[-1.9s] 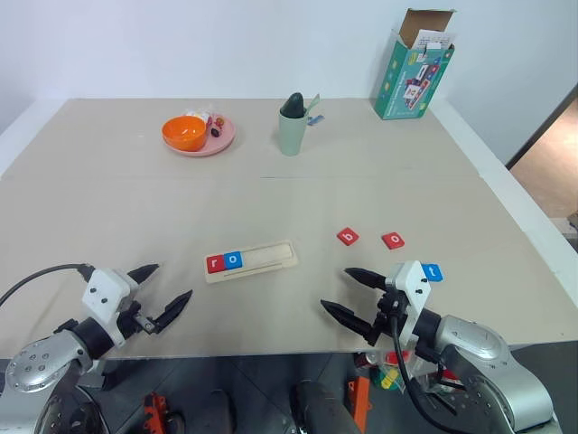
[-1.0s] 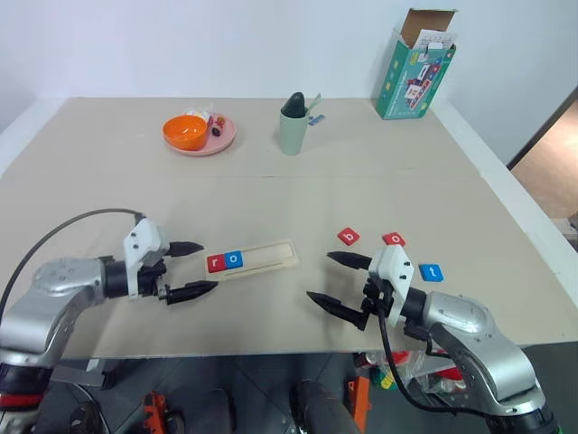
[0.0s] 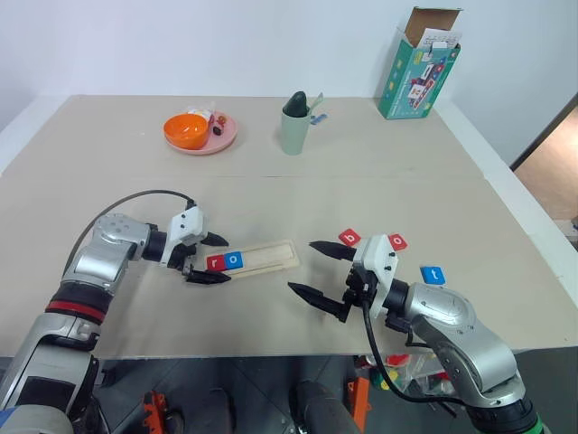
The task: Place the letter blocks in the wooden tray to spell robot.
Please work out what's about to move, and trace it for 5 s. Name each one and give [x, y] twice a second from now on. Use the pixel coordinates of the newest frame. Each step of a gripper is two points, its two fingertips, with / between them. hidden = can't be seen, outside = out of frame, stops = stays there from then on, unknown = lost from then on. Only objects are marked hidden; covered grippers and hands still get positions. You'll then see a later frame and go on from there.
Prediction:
wooden tray: [252, 260] [260, 264] [268, 268] [280, 270] stops
red letter r block: [216, 263] [225, 265] [233, 266] [246, 266] stops
blue letter o block: [233, 260] [242, 263] [251, 266] [264, 266] stops
red letter b block: [350, 237] [352, 238] [355, 239] [358, 240] [356, 239] [355, 239] [353, 238] [351, 265] [351, 273] [344, 270] [329, 264]
left gripper: [229, 244]/[232, 278] [238, 248]/[240, 282] [247, 252]/[247, 285] [259, 253]/[258, 287] [256, 252]/[260, 289] [252, 250]/[262, 292] [251, 248]/[265, 293] [256, 256]/[270, 301] [259, 264]/[273, 312] [258, 265]/[273, 313] [251, 263]/[269, 307]
right gripper: [309, 244]/[287, 283] [308, 245]/[286, 285] [306, 247]/[285, 286] [304, 248]/[283, 288] [324, 242]/[302, 270] [343, 235]/[322, 252] [358, 231]/[339, 238] [356, 260]/[340, 265] [380, 230]/[347, 242] [367, 212]/[342, 235] [341, 228]/[327, 250]

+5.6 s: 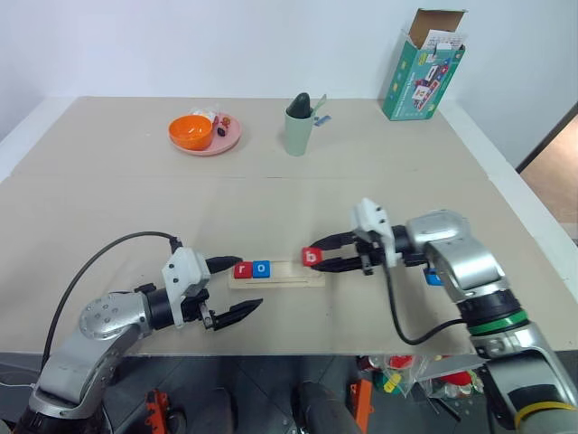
red letter b block: [312, 256] [291, 263] [283, 265] [279, 267] stops
left gripper: [243, 259]/[264, 299] [235, 258]/[257, 294] [231, 256]/[254, 292] [231, 256]/[253, 293] [233, 259]/[256, 295] [234, 261]/[256, 298] [234, 262]/[256, 300] [232, 262]/[254, 299] [232, 261]/[255, 298] [235, 262]/[256, 299] [246, 267]/[262, 311]
right gripper: [310, 247]/[310, 267] [289, 253]/[289, 273] [282, 255]/[281, 274] [277, 257]/[275, 276] [281, 251]/[277, 272] [297, 233]/[286, 258] [290, 252]/[282, 269] [268, 278]/[267, 282] [266, 275]/[266, 278] [273, 254]/[267, 268] [332, 237]/[315, 250]

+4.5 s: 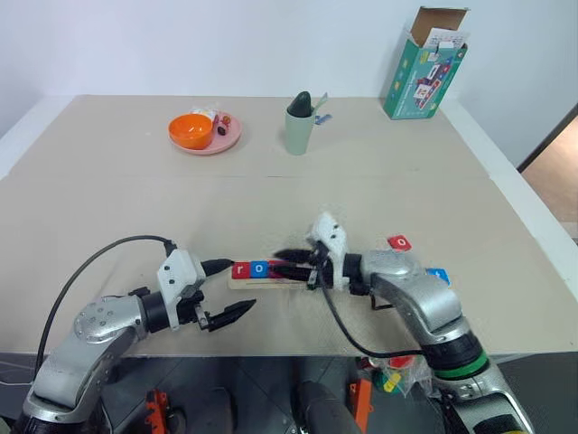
red letter o block: [399, 243] [398, 243] [396, 243] [381, 252] [362, 262] [352, 267] [349, 266] [342, 262] [313, 258] [296, 266] [292, 267]
left gripper: [235, 262]/[256, 299] [246, 267]/[262, 311] [257, 275]/[266, 325] [257, 276]/[266, 325] [256, 277]/[265, 326] [255, 279]/[264, 327] [257, 276]/[267, 324] [254, 274]/[266, 321] [245, 266]/[260, 310] [242, 261]/[258, 304] [243, 262]/[259, 304]
right gripper: [273, 254]/[267, 268] [332, 237]/[315, 250] [398, 230]/[371, 238] [383, 240]/[361, 247] [365, 251]/[346, 258] [360, 246]/[331, 257] [345, 246]/[335, 279] [341, 252]/[338, 271] [311, 248]/[311, 268] [294, 256]/[294, 276] [290, 258]/[290, 277]

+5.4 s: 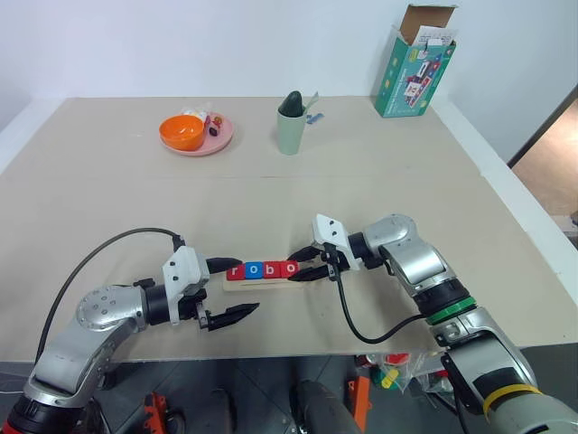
blue letter t block: hidden hidden hidden hidden hidden [433, 273] [397, 264] [351, 255] [336, 260] stops
left gripper: [243, 262]/[260, 304] [242, 263]/[260, 305] [242, 264]/[259, 306] [246, 265]/[262, 310] [261, 269]/[271, 319] [260, 273]/[270, 323] [263, 278]/[271, 328] [262, 281]/[270, 331] [261, 279]/[270, 329] [265, 272]/[275, 319] [262, 270]/[275, 317]
right gripper: [287, 259]/[287, 278] [286, 258]/[286, 277] [284, 251]/[285, 280] [316, 212]/[305, 241] [426, 234]/[397, 236] [435, 257]/[410, 262] [408, 263]/[386, 267] [363, 252]/[343, 261] [377, 222]/[342, 236] [339, 244]/[331, 277] [335, 249]/[331, 272]

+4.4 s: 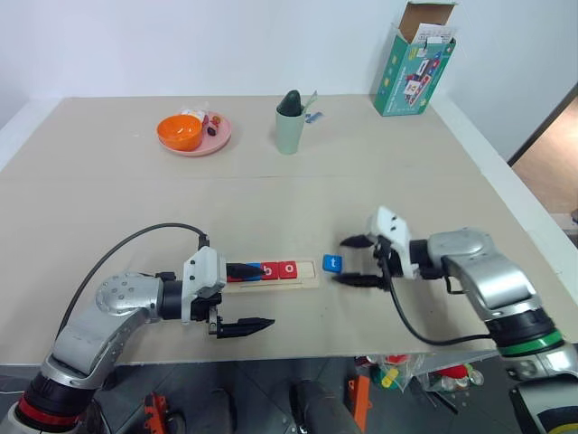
red letter r block: [234, 272] [234, 272] [235, 271] [234, 272] [234, 272] [232, 270] [230, 269] [247, 289] [253, 296] stops
blue letter o block: [252, 271] [252, 270] [253, 269] [252, 270] [252, 270] [249, 269] [248, 268] [261, 279] [266, 283] stops
blue letter t block: [332, 263] [334, 262] [335, 260] [321, 263] [306, 266] [302, 264] [300, 263] [303, 254] stops
left gripper: [266, 272]/[275, 320] [263, 270]/[275, 318] [261, 269]/[275, 316] [259, 264]/[274, 310] [257, 259]/[273, 303] [256, 256]/[273, 300] [255, 258]/[272, 301] [255, 262]/[271, 305] [255, 264]/[271, 308] [254, 256]/[271, 299] [253, 244]/[272, 286]
right gripper: [340, 243]/[331, 278] [336, 248]/[331, 273] [332, 251]/[331, 269] [318, 254]/[317, 272] [303, 257]/[303, 275] [298, 255]/[298, 273] [297, 253]/[296, 272] [296, 241]/[293, 270] [305, 228]/[299, 261] [312, 235]/[307, 257] [316, 249]/[315, 254]

